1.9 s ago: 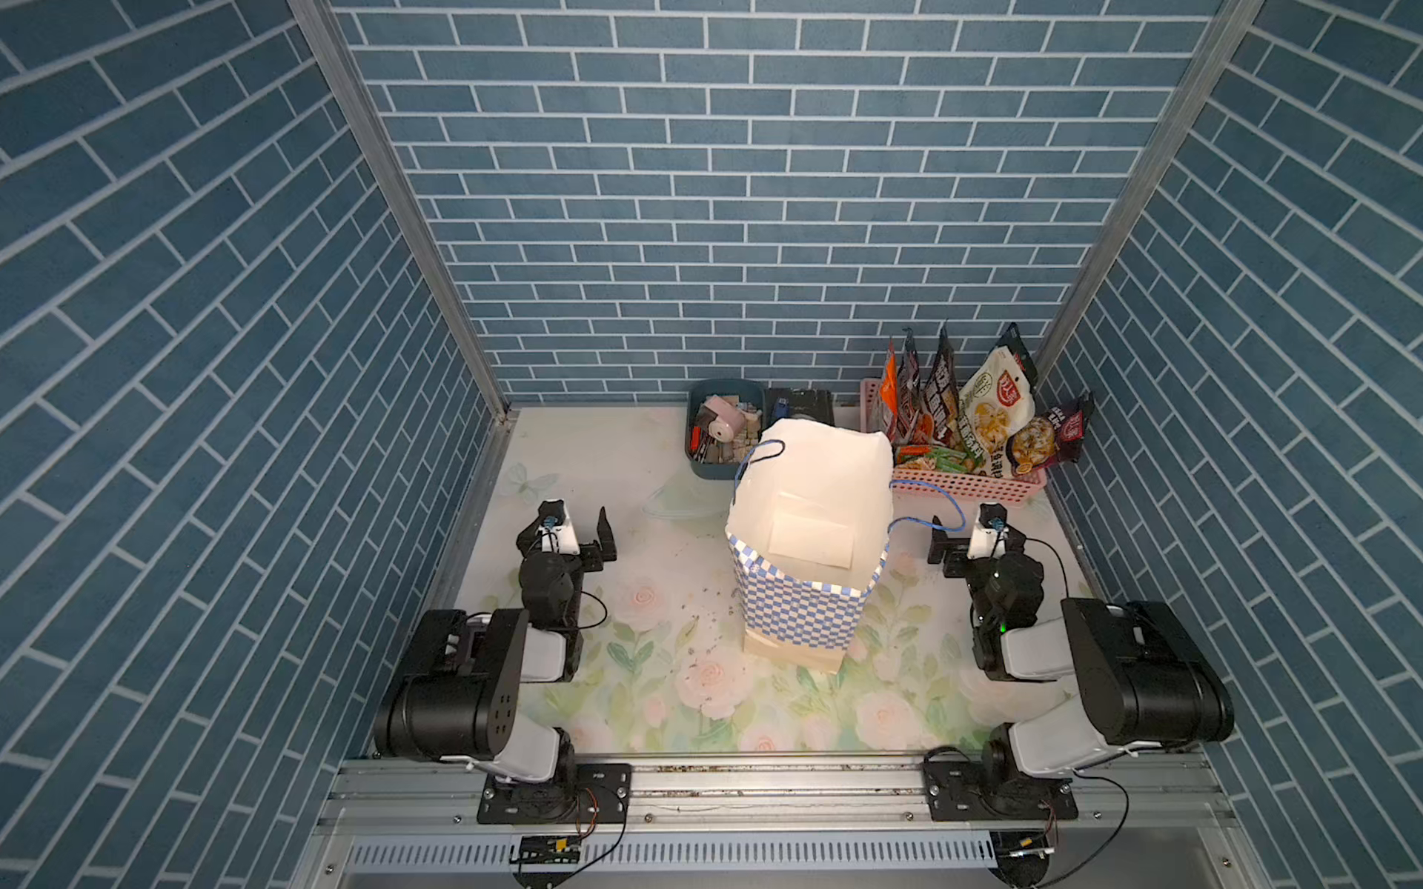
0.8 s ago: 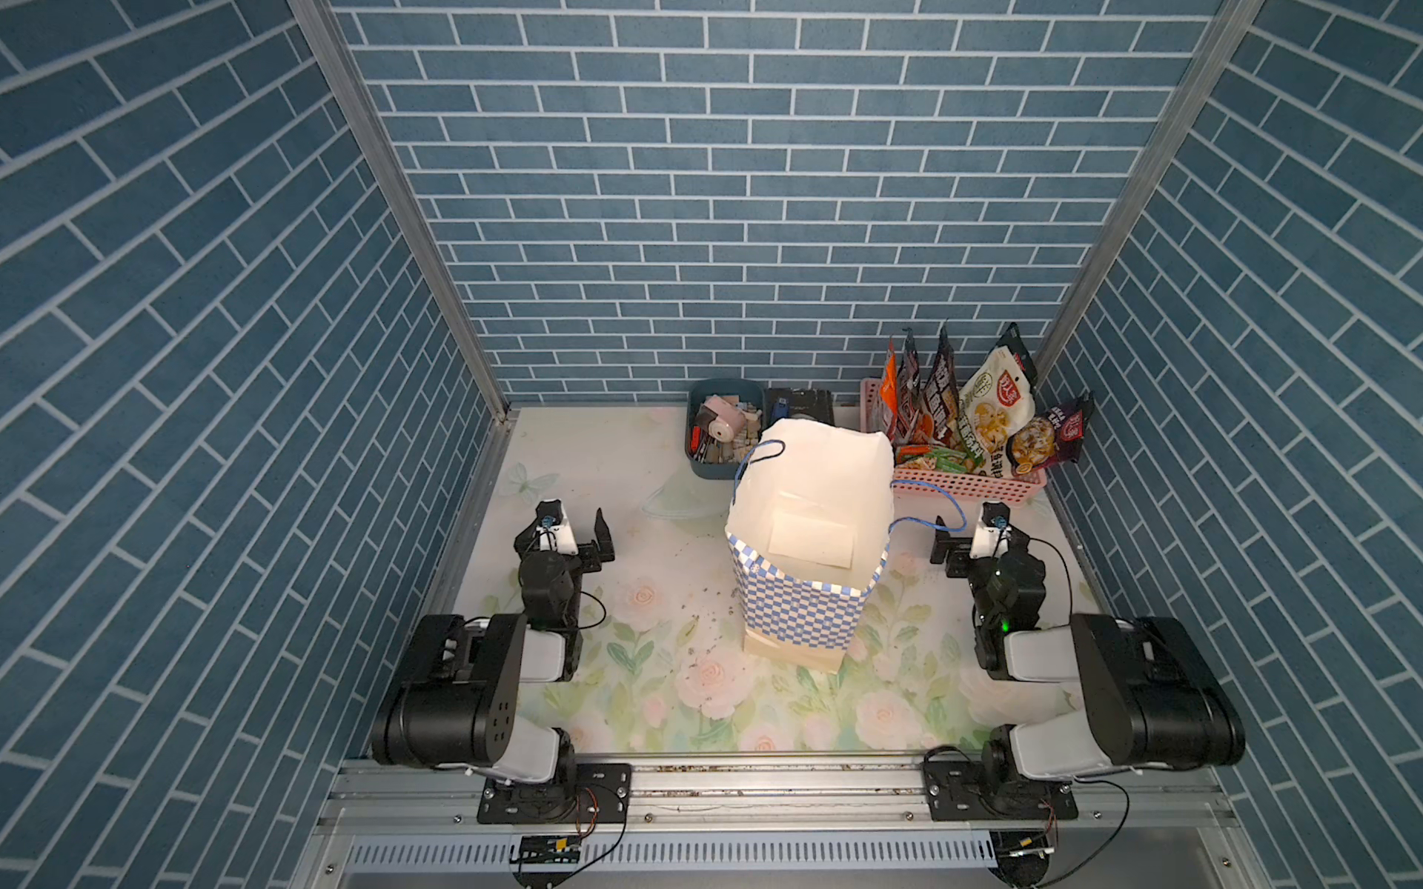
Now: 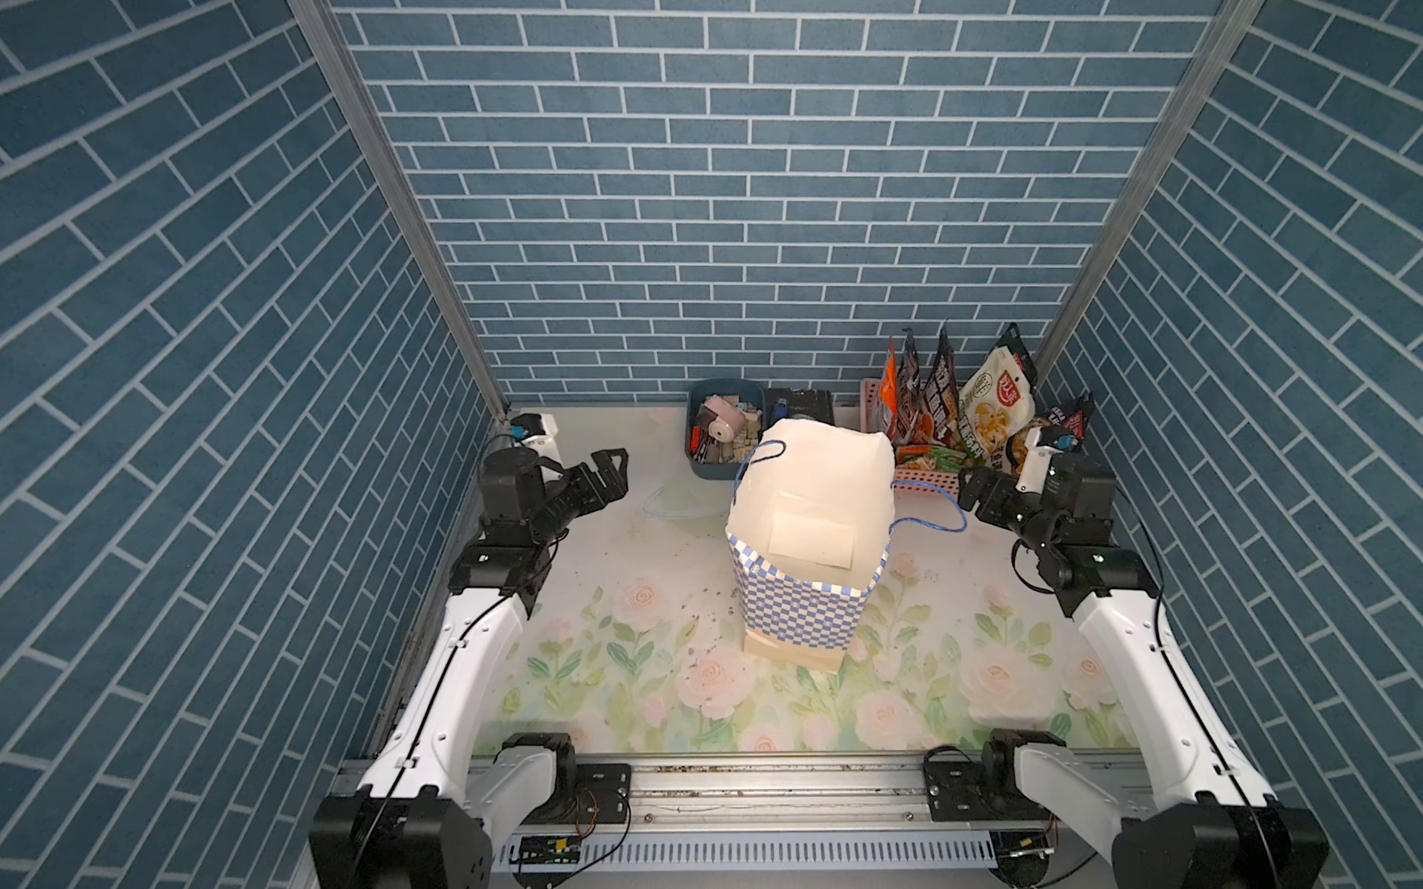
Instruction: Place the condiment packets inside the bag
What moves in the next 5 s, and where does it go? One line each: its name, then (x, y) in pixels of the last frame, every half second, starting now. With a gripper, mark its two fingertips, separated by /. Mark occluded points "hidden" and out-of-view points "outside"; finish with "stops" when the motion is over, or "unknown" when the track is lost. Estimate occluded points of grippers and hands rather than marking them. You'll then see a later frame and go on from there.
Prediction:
blue checkered paper bag: (807, 540) (807, 540) (807, 540) (805, 540) (779, 514) (687, 480) (691, 497) (705, 513) stops
robot's left gripper: (578, 470)/(627, 453) (699, 449)/(743, 472) (720, 468)/(757, 482) (732, 493)/(745, 497) (688, 458)/(691, 458) (615, 451)/(617, 451) (613, 461)/(614, 460) (637, 494)/(638, 493) stops
robot's right gripper: (961, 473)/(1013, 490) (948, 482)/(995, 504) (952, 493)/(1000, 515) (954, 501)/(1003, 524) (953, 505)/(1001, 528) (892, 501)/(943, 503) (859, 454)/(902, 450) (874, 440)/(916, 439) (887, 387)/(927, 387) (864, 388)/(903, 389) (864, 396)/(905, 398)

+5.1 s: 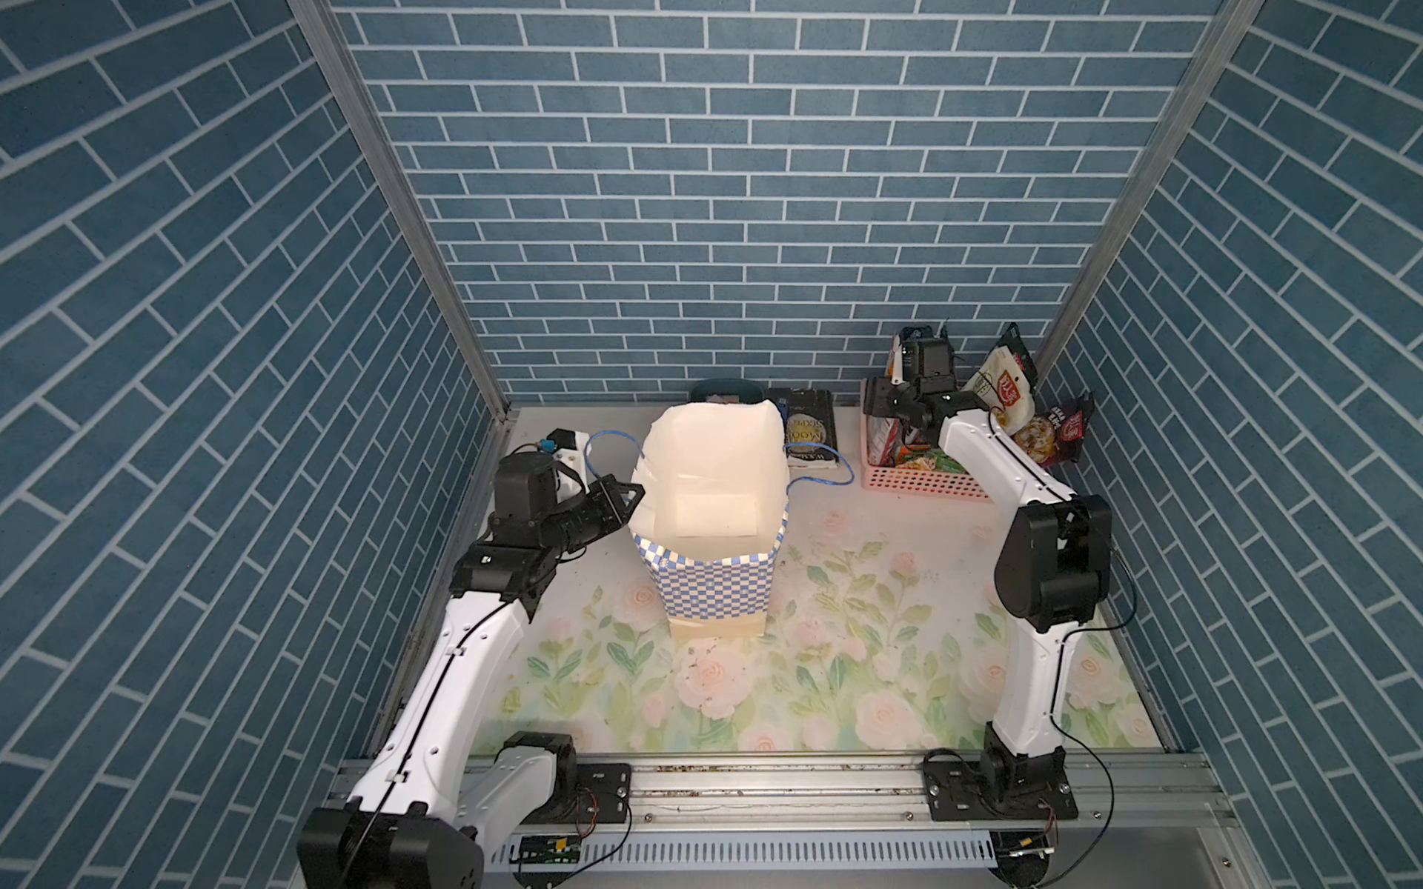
blue checkered paper bag: (711, 513) (711, 513) (711, 513) (711, 513) (713, 514) (721, 518) (728, 520) (737, 522) (747, 521) stops
orange condiment packet: (892, 396) (889, 393) (903, 340) (869, 232) (795, 318) (777, 395) (767, 452) (771, 465) (776, 471) (773, 482) (766, 488)
robot's left gripper: (641, 491)/(643, 490) (641, 491)/(643, 490) (641, 491)/(643, 490) (641, 490)/(642, 490) (639, 489)/(640, 488) (645, 489)/(646, 488) (653, 496)/(655, 494) (667, 503)/(668, 502) (677, 503)/(679, 502) stops
robot's right gripper: (868, 391)/(905, 393) (890, 384)/(892, 384) (907, 332)/(909, 332) (885, 233)/(888, 233) (799, 346)/(801, 346) (780, 422)/(781, 422) (783, 448)/(784, 448) (775, 455)/(777, 455) (785, 460)/(787, 460) (777, 474)/(792, 472) (776, 456)/(812, 451)

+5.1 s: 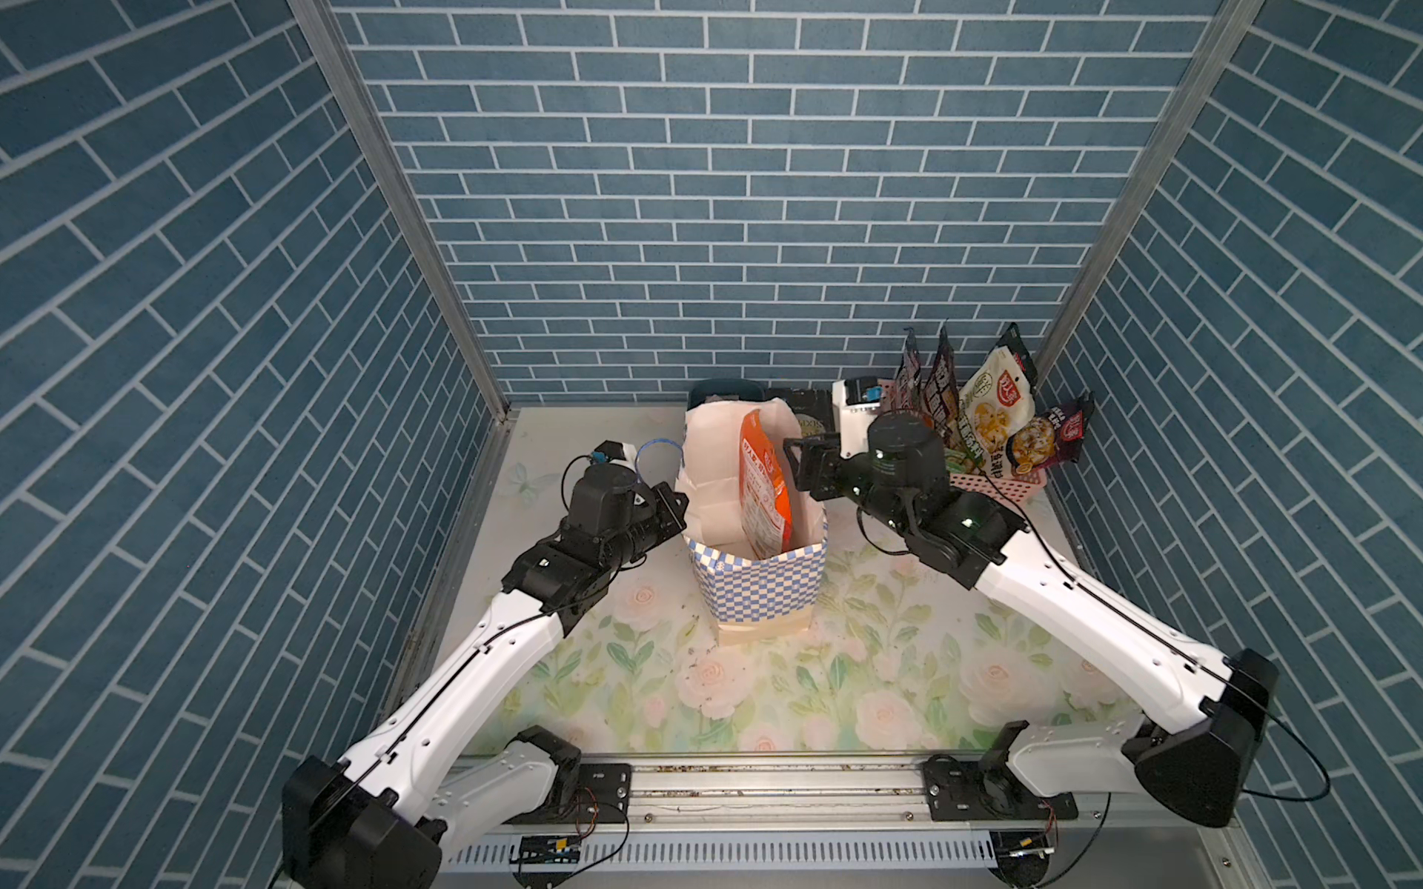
dark green condiment packet: (905, 393) (905, 393) (905, 393) (904, 394) (905, 395) (931, 346) (908, 291) (819, 337) (801, 382) (783, 414) (774, 441)
robot's right gripper: (787, 442)/(827, 437) (918, 395)/(961, 401) (904, 389)/(944, 390) (896, 388)/(930, 390) (913, 391)/(914, 391) (935, 358)/(937, 358) (910, 263)/(912, 263) (839, 353)/(841, 353) (801, 381)/(802, 380) (785, 416)/(787, 416) (777, 438)/(778, 439)

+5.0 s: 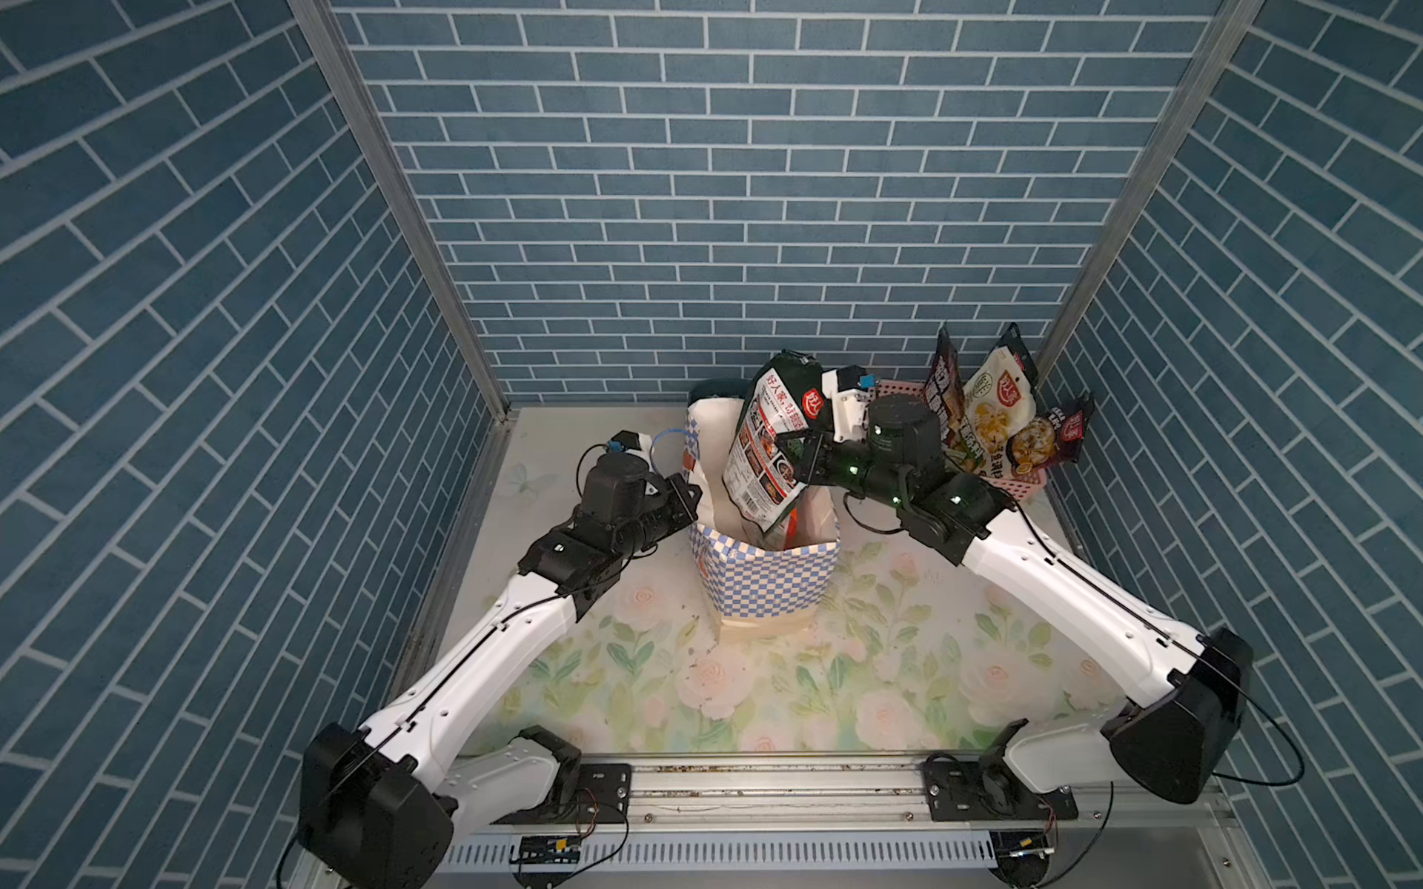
dark green condiment packet: (774, 442) (765, 453) (772, 453) (761, 473) (754, 491) stops
black and red condiment packet: (938, 402) (938, 402) (938, 402) (938, 402) (938, 402) (938, 402) (938, 402) (937, 402) (943, 398) (903, 369) (863, 340)
robot's right gripper: (777, 438)/(778, 439) (769, 447)/(771, 447) (768, 435)/(774, 435) (755, 445)/(767, 444) (739, 444)/(774, 440) (793, 395)/(833, 394) (951, 373)/(1004, 383) (933, 395)/(963, 400) (957, 387)/(959, 388) (948, 311)/(950, 310) (886, 278)/(888, 276)

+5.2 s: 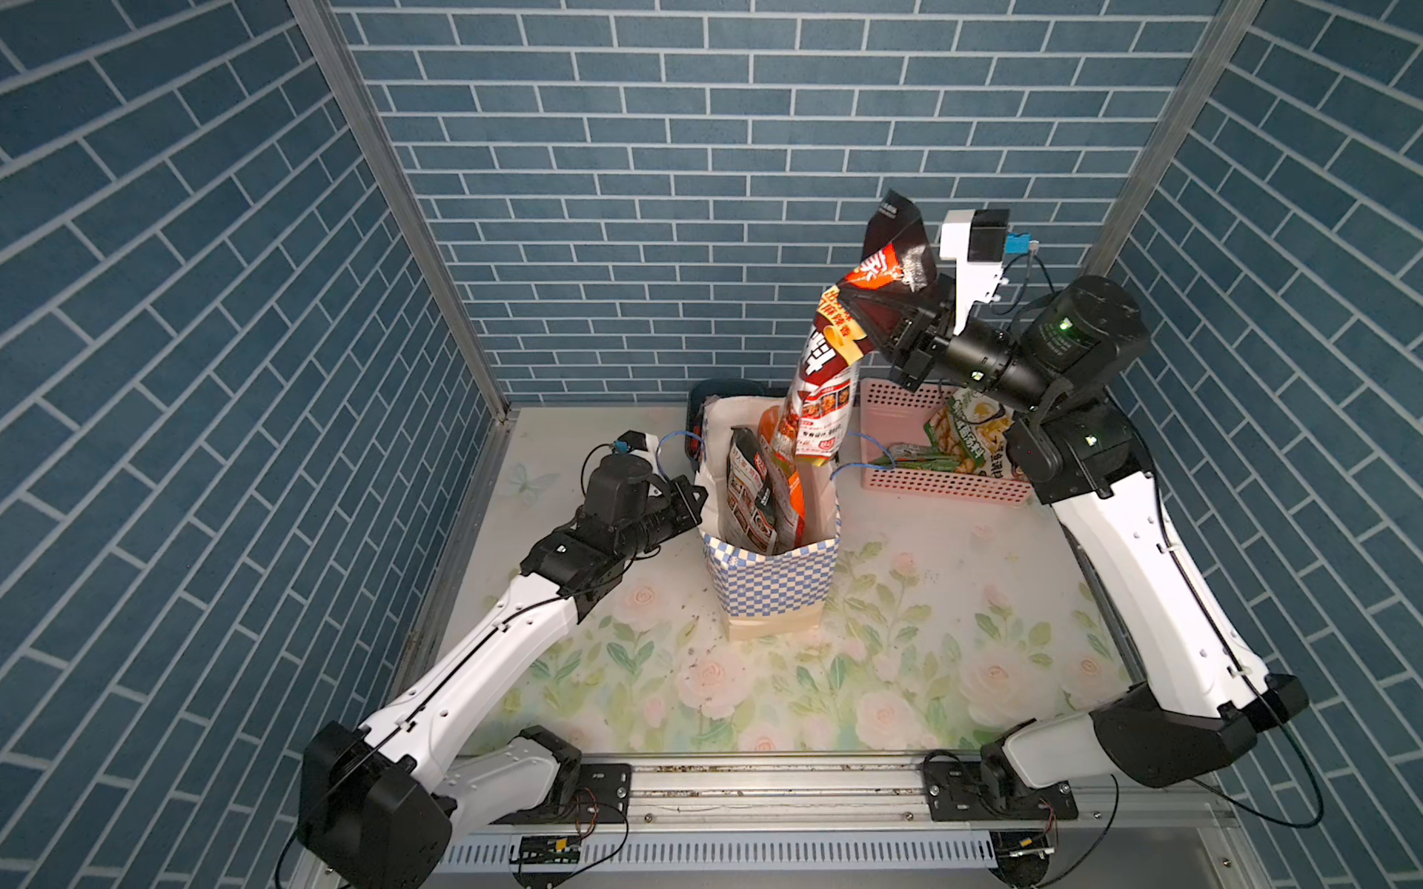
black and red condiment packet: (847, 329) (749, 373) (749, 416) (741, 446) (735, 472) (739, 479) stops
robot's right gripper: (842, 291)/(843, 290) (749, 363)/(749, 361) (735, 401)/(735, 400) (726, 432)/(727, 430) (721, 466)/(728, 454) (721, 443)/(751, 409) (950, 348)/(1001, 348) (1043, 371)/(1091, 389) (1014, 383)/(1050, 401) (986, 329)/(1021, 333) (998, 368)/(1035, 381)

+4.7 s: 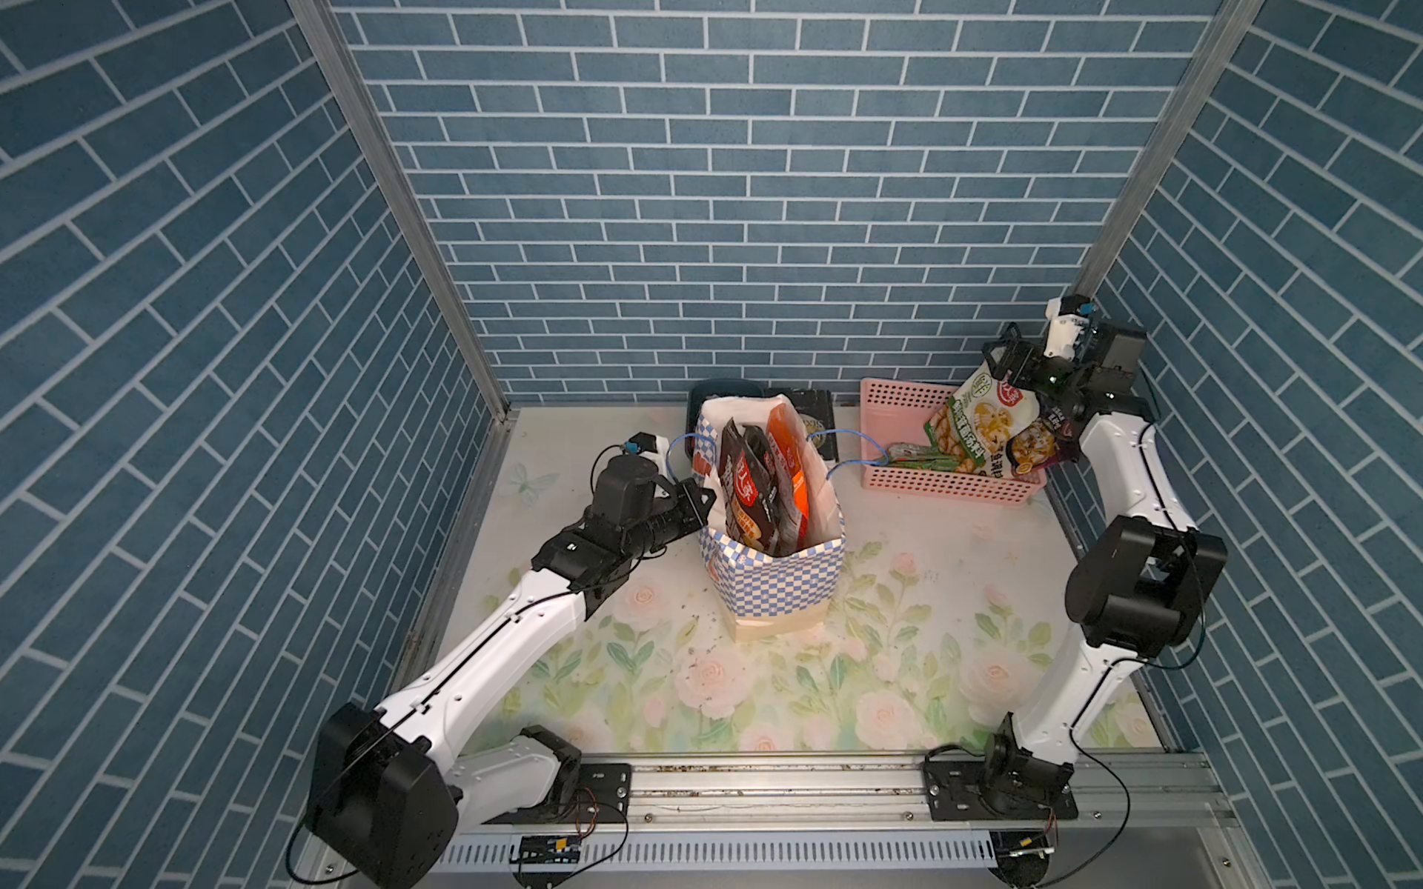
cream and green condiment packet: (985, 411) (985, 411) (981, 411) (974, 403) (964, 376) (929, 321) (851, 357) (768, 412) (758, 439) (743, 455) (716, 480)
robot's right gripper: (985, 346)/(1020, 355) (1004, 369)/(1041, 384) (986, 396)/(1017, 410) (992, 397)/(996, 399) (974, 383)/(975, 383) (945, 316)/(946, 316) (864, 356)/(865, 355) (792, 388)/(793, 387) (762, 418)/(762, 417) (752, 434)/(753, 433) (724, 452)/(743, 440)

